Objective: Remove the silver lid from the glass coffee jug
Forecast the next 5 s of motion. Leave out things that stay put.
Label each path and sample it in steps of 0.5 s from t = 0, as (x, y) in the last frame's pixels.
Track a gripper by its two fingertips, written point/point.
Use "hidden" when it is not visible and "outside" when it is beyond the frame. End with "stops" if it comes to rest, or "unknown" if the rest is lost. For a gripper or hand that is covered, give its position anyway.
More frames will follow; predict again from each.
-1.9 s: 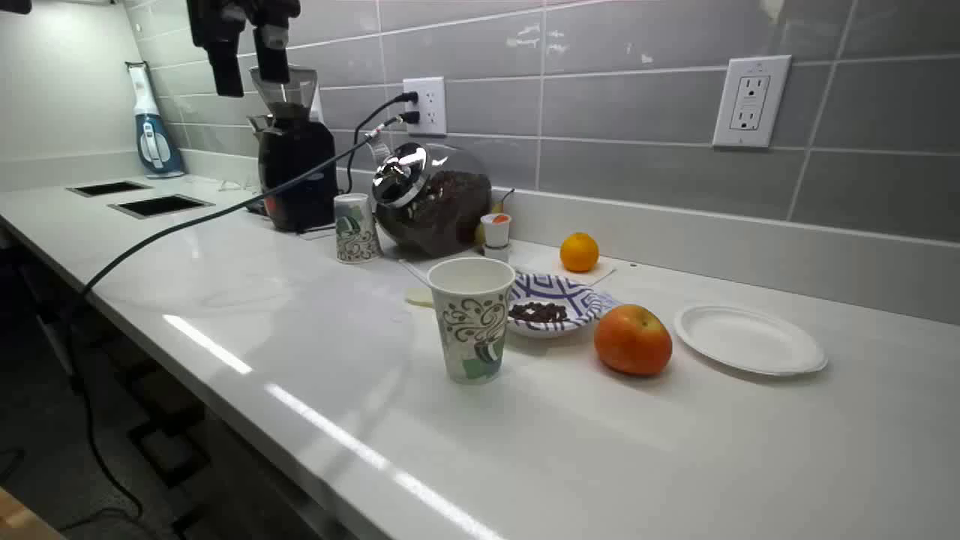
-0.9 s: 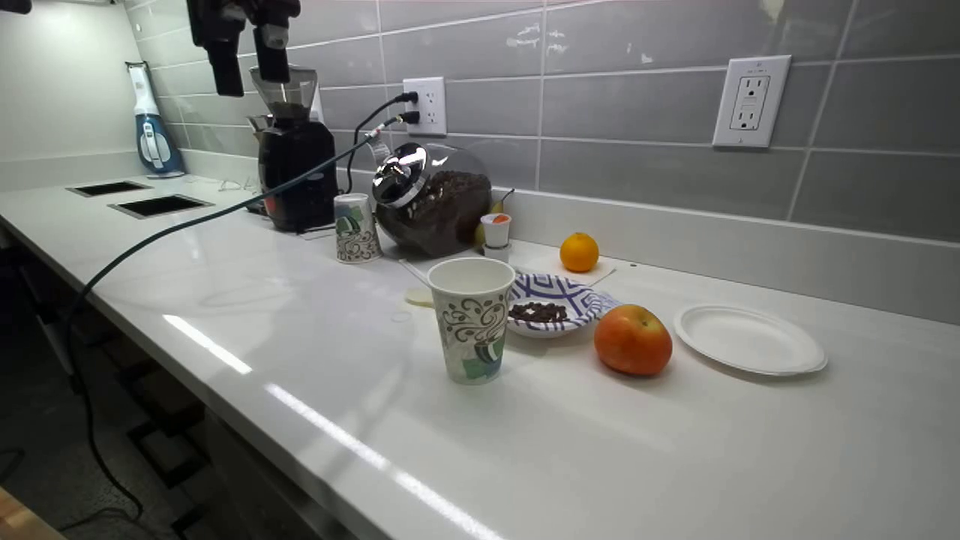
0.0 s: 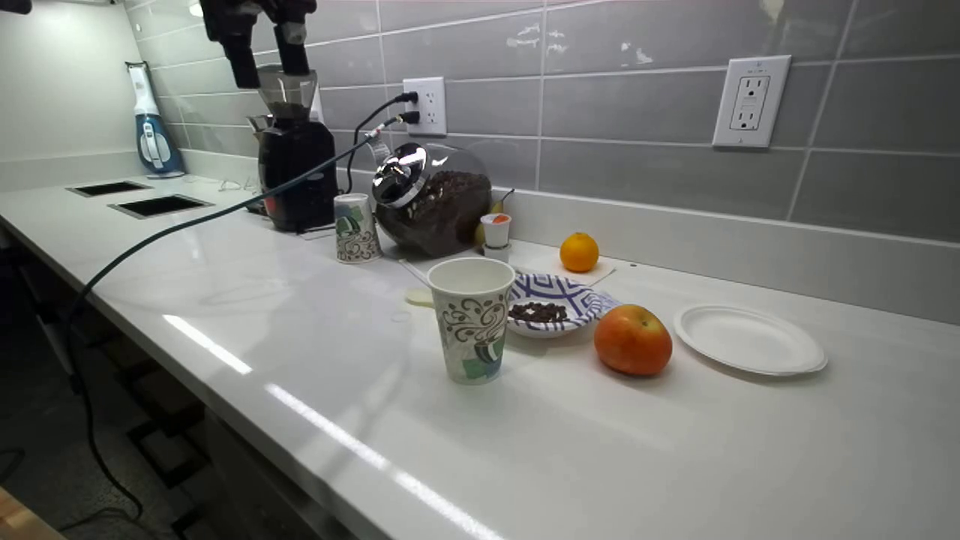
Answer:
gripper: (299, 73)/(256, 87) (328, 74)/(282, 82) (354, 100)/(309, 104) (375, 117)/(332, 119) (382, 135)/(346, 132) (392, 144)/(358, 141) (397, 148)/(364, 144) (399, 158)/(368, 153) (404, 161)/(375, 156) (402, 167)/(379, 162) (400, 170)/(382, 166)

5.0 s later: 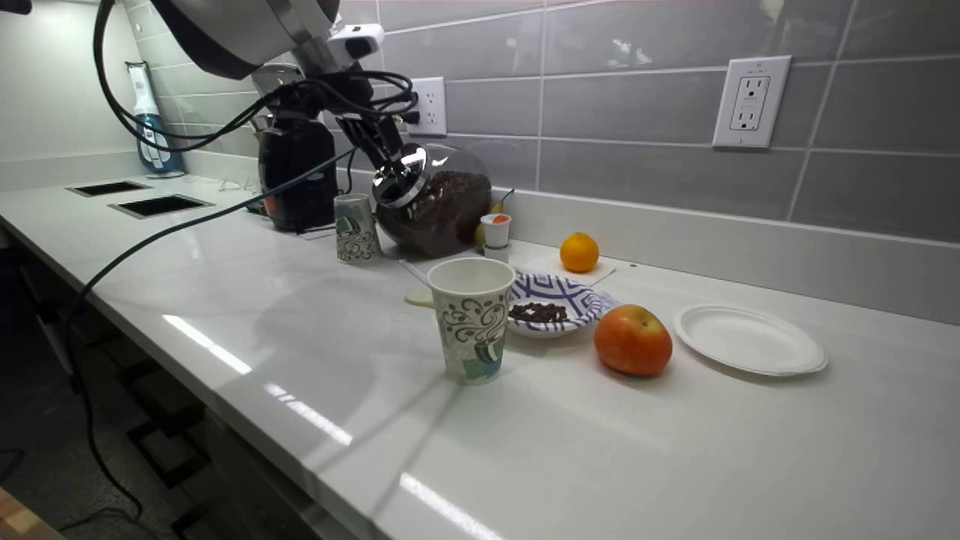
silver lid: (399, 175) (399, 175) (399, 174) (379, 153) (369, 133) (378, 135) (399, 133) (402, 129) (414, 133) (427, 136) (429, 141)
gripper: (400, 170)/(382, 166) (399, 170)/(387, 167) (400, 169)/(387, 166) (382, 150)/(370, 147) (372, 124)/(362, 121) (378, 124)/(368, 121) (399, 126)/(391, 122) (402, 122)/(396, 117) (418, 125)/(412, 120) (429, 127)/(424, 122) (436, 132)/(431, 127)

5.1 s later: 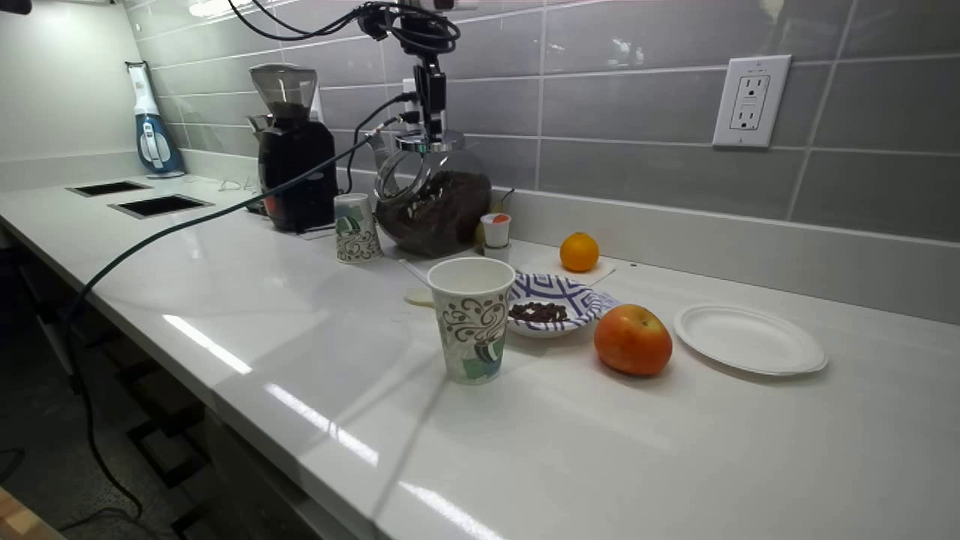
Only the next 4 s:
gripper: (438, 133)/(433, 128) (439, 134)/(434, 129) (438, 140)/(431, 133) (436, 134)/(424, 126) (432, 112)/(415, 106) (435, 109)/(409, 101) (443, 90)/(409, 77) (405, 71)/(372, 57) (332, 74)/(306, 68)

